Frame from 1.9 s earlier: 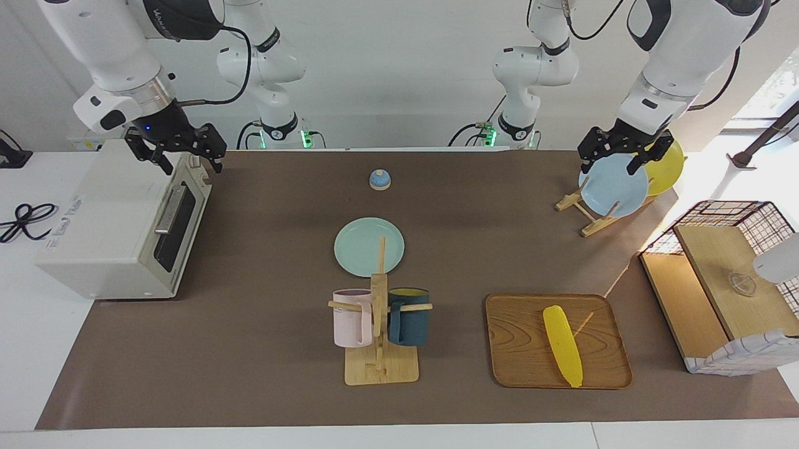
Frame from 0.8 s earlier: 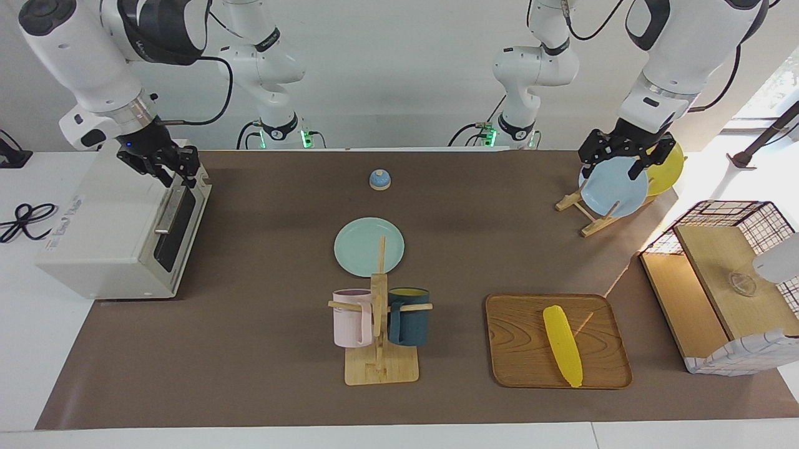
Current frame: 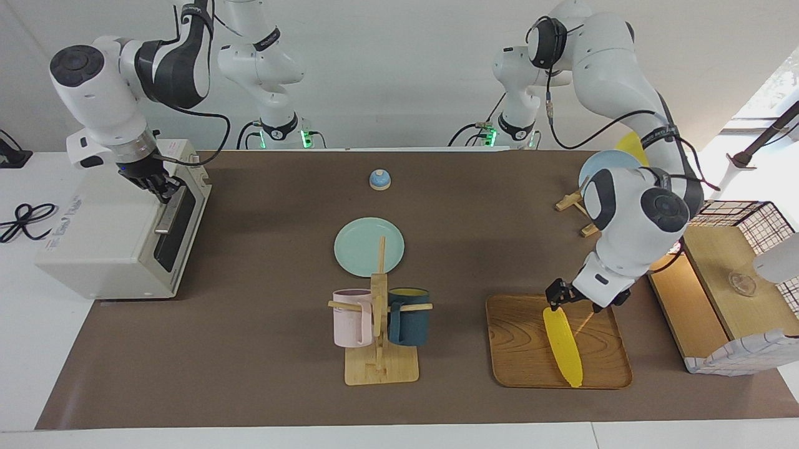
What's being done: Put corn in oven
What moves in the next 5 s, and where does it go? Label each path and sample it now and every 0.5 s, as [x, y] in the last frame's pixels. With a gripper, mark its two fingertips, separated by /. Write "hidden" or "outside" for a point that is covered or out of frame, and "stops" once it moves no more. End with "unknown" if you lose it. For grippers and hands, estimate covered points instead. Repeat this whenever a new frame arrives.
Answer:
yellow corn cob: [563, 345] [563, 345] [563, 345] [562, 346] [558, 324] [509, 254] [410, 227] [389, 237] [372, 244] stops
oven door with glass window: [178, 228] [178, 228] [179, 228] [183, 229] [196, 233] [208, 240] [214, 243] stops
robot's left gripper: [555, 307]/[594, 308] [554, 338]/[593, 341] [546, 337]/[585, 342] [546, 339]/[570, 343] [547, 318]/[568, 321] [486, 241]/[507, 243] [393, 220]/[413, 221] [361, 230]/[379, 232] [360, 234]/[380, 235] [368, 233]/[400, 233] [471, 207]/[508, 210]
robot's right gripper: [166, 200]/[166, 200] [168, 202]/[169, 202] [172, 203]/[172, 203] [187, 206]/[187, 206] [220, 217]/[220, 217] [244, 235]/[244, 235] [252, 243]/[252, 243] [255, 244]/[255, 244] [266, 243]/[266, 243] [259, 242]/[267, 242] [302, 233]/[326, 233]

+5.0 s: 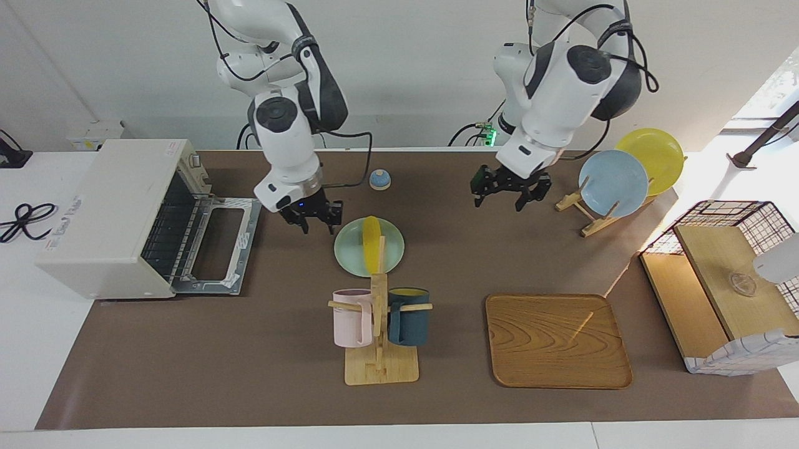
yellow corn cob: [372, 244] [376, 244] [374, 244] [337, 239] [300, 234] [216, 229] [167, 226] [163, 224] [179, 221] stops
pale green plate: [370, 246] [370, 246] [368, 245] [338, 240] [308, 235] [228, 229] [177, 226] [172, 224] [177, 222] stops
robot's left gripper: [476, 206]/[514, 210] [555, 194]/[595, 196] [572, 174]/[614, 175] [574, 169]/[616, 169] [579, 166]/[622, 166] [576, 170]/[618, 170] stops
robot's right gripper: [307, 232]/[331, 232] [388, 224]/[405, 225] [397, 244]/[410, 244] [396, 245]/[399, 245] [359, 234]/[360, 235] [260, 230]/[261, 230] [207, 226]/[208, 227] [207, 228]/[208, 229] [205, 228]/[227, 232] [248, 237]/[260, 239] [261, 246]/[262, 247]

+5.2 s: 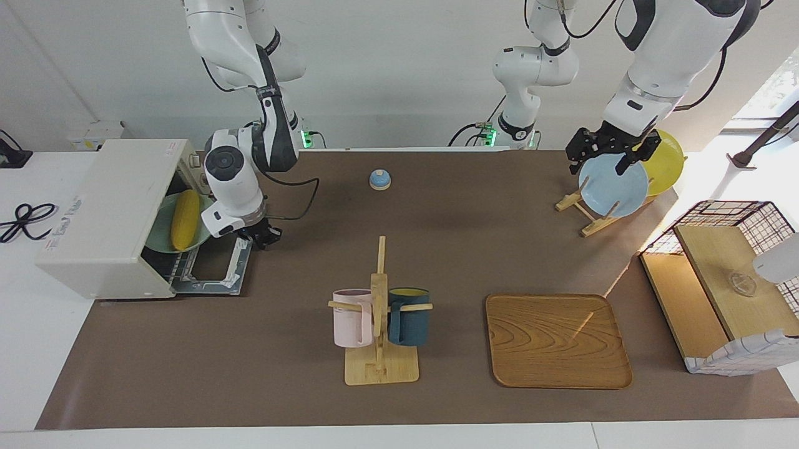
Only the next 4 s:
yellow corn cob: [185, 220] [181, 218] [169, 216] [160, 218] hidden hidden hidden hidden hidden
pale green plate: [178, 222] [175, 221] [164, 220] [154, 221] hidden hidden hidden hidden hidden
oven door with glass window: [217, 246] [214, 244] [202, 237] [183, 229] stops
robot's right gripper: [262, 247]/[262, 247] [252, 242]/[252, 242] [228, 226]/[228, 226] [181, 210]/[181, 210] [170, 204]/[181, 205] [160, 179]/[198, 180] [157, 172]/[202, 171] [172, 171]/[218, 171] [175, 167]/[220, 168]

